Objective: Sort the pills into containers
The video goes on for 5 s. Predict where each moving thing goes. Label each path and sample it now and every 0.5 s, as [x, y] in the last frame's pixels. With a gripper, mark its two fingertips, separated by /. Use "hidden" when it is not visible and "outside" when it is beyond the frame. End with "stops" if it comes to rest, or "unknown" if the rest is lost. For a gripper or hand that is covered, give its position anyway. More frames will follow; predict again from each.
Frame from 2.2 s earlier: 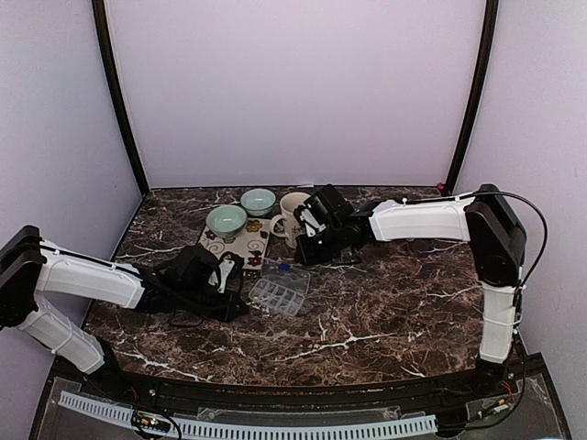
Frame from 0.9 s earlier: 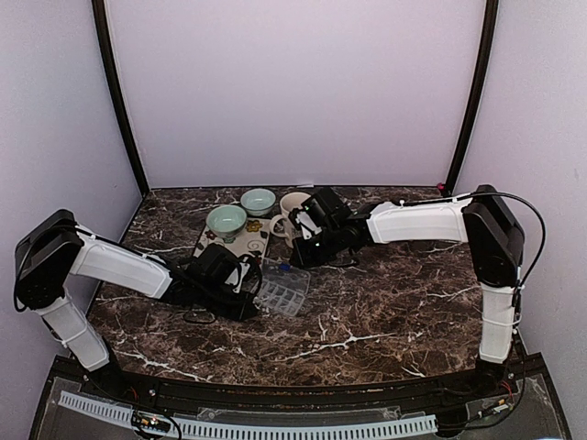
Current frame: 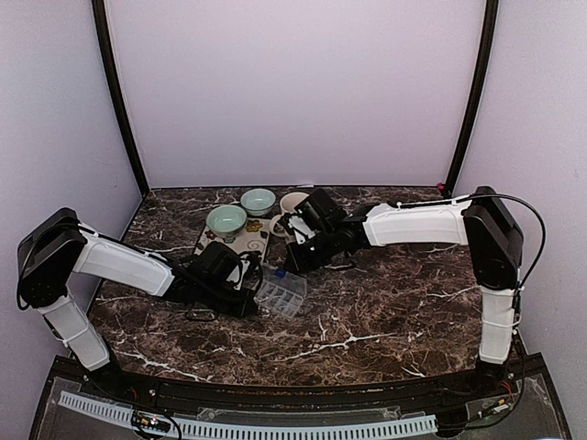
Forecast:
robot's right gripper: [285, 268]/[287, 268] [281, 273]/[283, 272] [279, 286]/[281, 285] [274, 291]/[276, 290] [271, 300]/[273, 299] [271, 305]/[273, 304] [270, 305]/[271, 304] [269, 305]/[270, 304] stops

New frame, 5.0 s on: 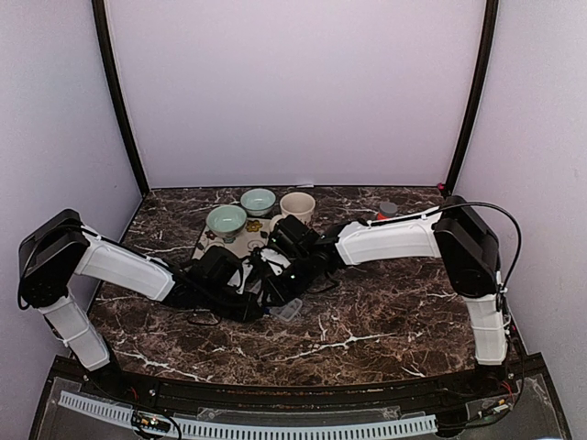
robot's left gripper: [260, 313]/[260, 313] [260, 313]/[260, 313] [260, 312]/[260, 312] [260, 312]/[260, 312] [257, 307]/[258, 307] [245, 291]/[246, 291] [251, 290]/[252, 291] [251, 299]/[251, 299] [253, 305]/[254, 305] stops
robot's right gripper: [265, 304]/[272, 300] [271, 303]/[279, 298] [279, 295]/[285, 292] [284, 287]/[287, 286] [279, 289]/[283, 287] [278, 290]/[282, 288] [272, 297]/[277, 294] [272, 297]/[278, 293] [271, 295]/[280, 291] [259, 296]/[286, 279] [262, 316]/[286, 293]

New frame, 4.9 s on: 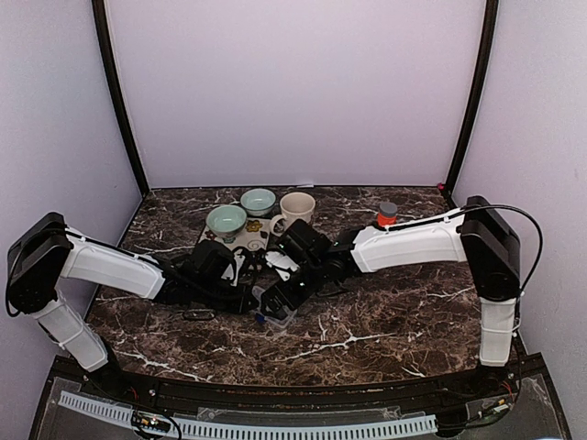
robot's right gripper: [263, 312]/[288, 291] [258, 317]/[281, 292] [258, 319]/[280, 293] [257, 322]/[279, 296] [255, 322]/[276, 297] [254, 321]/[276, 296] [252, 320]/[275, 295] [251, 316]/[275, 296] [252, 316]/[275, 296] [257, 320]/[277, 298] [258, 319]/[275, 299]

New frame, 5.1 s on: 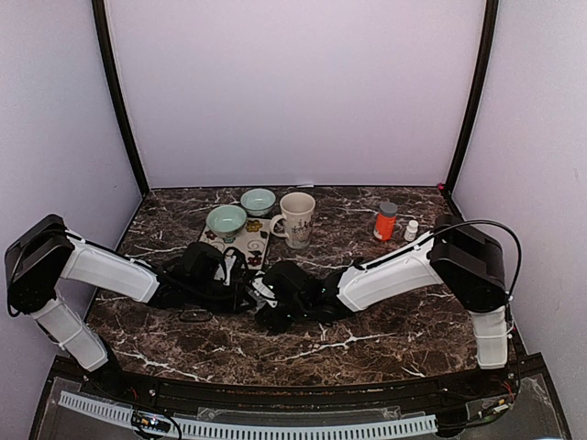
clear plastic pill organizer: [272, 306] [272, 306] [275, 304] [301, 290] [322, 268] [332, 257] stops
robot's left gripper: [254, 304]/[254, 304] [248, 302]/[256, 301] [233, 304]/[246, 303] [227, 292]/[240, 292] [220, 282]/[233, 281] [213, 274]/[226, 273] [211, 272]/[225, 271] [204, 266]/[219, 265] [182, 234]/[203, 232] [148, 185]/[175, 180] [131, 202]/[158, 196]
robot's right gripper: [258, 319]/[275, 299] [258, 318]/[275, 298] [268, 312]/[287, 295] [294, 293]/[316, 281] [316, 263]/[338, 256] [322, 256]/[345, 252] [324, 259]/[351, 255] [322, 259]/[355, 253] [321, 223]/[359, 218] [402, 164]/[444, 171] [444, 187]/[480, 200]

